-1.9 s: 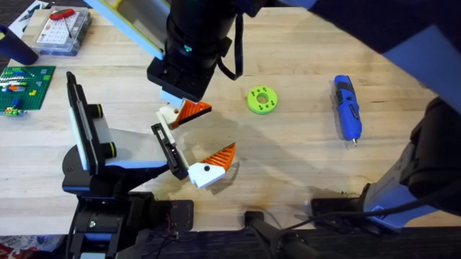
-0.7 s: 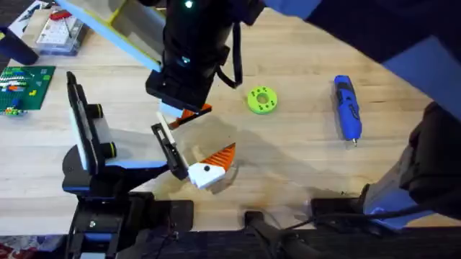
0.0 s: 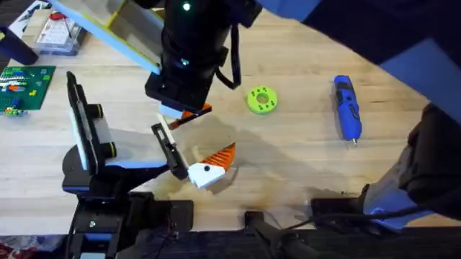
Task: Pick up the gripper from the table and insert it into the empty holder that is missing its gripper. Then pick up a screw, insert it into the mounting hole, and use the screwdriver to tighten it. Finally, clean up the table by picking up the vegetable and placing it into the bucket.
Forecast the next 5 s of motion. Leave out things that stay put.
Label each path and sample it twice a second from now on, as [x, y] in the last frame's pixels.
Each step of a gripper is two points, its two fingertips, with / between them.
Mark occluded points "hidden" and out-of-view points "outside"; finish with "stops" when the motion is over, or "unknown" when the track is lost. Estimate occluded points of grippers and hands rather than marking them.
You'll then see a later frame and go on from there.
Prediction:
robot's left gripper: [215, 111]/[237, 145] [215, 111]/[237, 145] [215, 111]/[237, 145] [215, 111]/[237, 145] [215, 111]/[237, 145] [215, 111]/[237, 145] [215, 111]/[237, 145] [215, 111]/[237, 145] [215, 111]/[237, 145] [215, 111]/[237, 145] [220, 119]/[231, 135]
robot's right gripper: [180, 106]/[180, 106] [181, 108]/[181, 108] [179, 107]/[179, 107] [180, 109]/[180, 109] [181, 111]/[181, 111] [182, 112]/[182, 112] [182, 113]/[182, 113] [183, 113]/[183, 113] [183, 113]/[183, 113] [178, 125]/[188, 102] [179, 132]/[195, 91]

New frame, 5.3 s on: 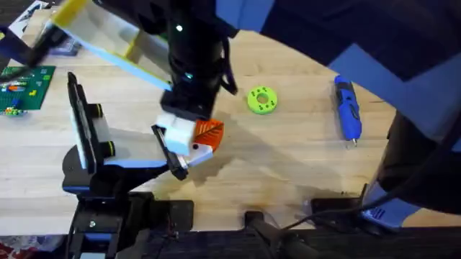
robot's right gripper: [189, 141]/[205, 99] [211, 137]/[224, 81] [209, 123]/[227, 81] [220, 129]/[240, 89] [223, 127]/[243, 87] [236, 109]/[260, 77] [346, 60]/[395, 48] [351, 74]/[390, 76] [332, 93]/[363, 94] [337, 100]/[356, 100] [347, 100]/[347, 100]

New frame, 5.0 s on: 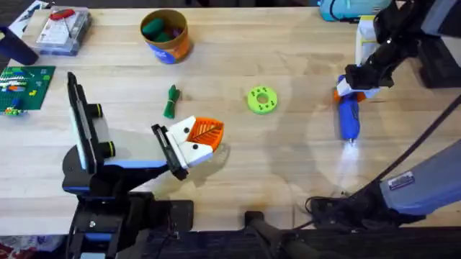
blue electric screwdriver: [349, 109] [364, 60] hidden hidden [250, 1] [231, 14] [207, 29] [192, 26] [170, 29] [164, 40] [165, 47]
robot's right gripper: [347, 100]/[347, 100] [363, 49]/[363, 49] outside outside outside outside outside outside outside outside [132, 20]/[132, 20]

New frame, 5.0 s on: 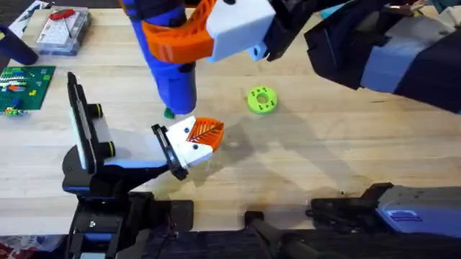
blue electric screwdriver: [165, 47] [169, 53] [166, 55] [164, 57] [164, 60] [164, 62] [162, 64] stops
robot's right gripper: [132, 20]/[132, 20] [147, 45]/[147, 45] [145, 50]/[145, 50] [145, 60]/[145, 60] [145, 63]/[145, 63] [146, 64]/[146, 64] [145, 66]/[145, 66] [144, 67]/[144, 67] [145, 67]/[145, 67] stops

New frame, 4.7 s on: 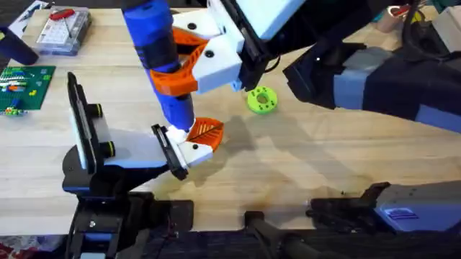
blue electric screwdriver: [162, 65] [162, 67] [162, 68] [161, 69] [160, 70] [156, 73] [155, 73] [153, 73] [148, 71] [145, 70] [156, 58]
robot's right gripper: [145, 68]/[145, 68] [146, 71]/[146, 71] [147, 72]/[147, 72] [147, 73]/[147, 73] [145, 75]/[145, 75] [142, 80]/[142, 80] [141, 81]/[141, 81] [138, 83]/[138, 83] [131, 78]/[131, 78] [130, 76]/[130, 76] [140, 62]/[140, 62]

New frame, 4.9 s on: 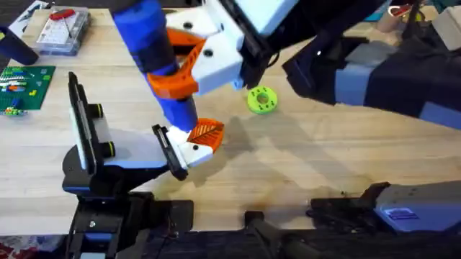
blue electric screwdriver: [157, 61] [153, 45] [151, 59] [150, 65] [149, 63] [151, 67] [153, 70] [151, 69] [150, 68] stops
robot's right gripper: [141, 72]/[141, 72] [132, 52]/[132, 52] [131, 70]/[131, 70] [136, 77]/[136, 77] [135, 75]/[135, 75] [135, 76]/[135, 76] [139, 80]/[139, 80] [136, 79]/[136, 79] stops

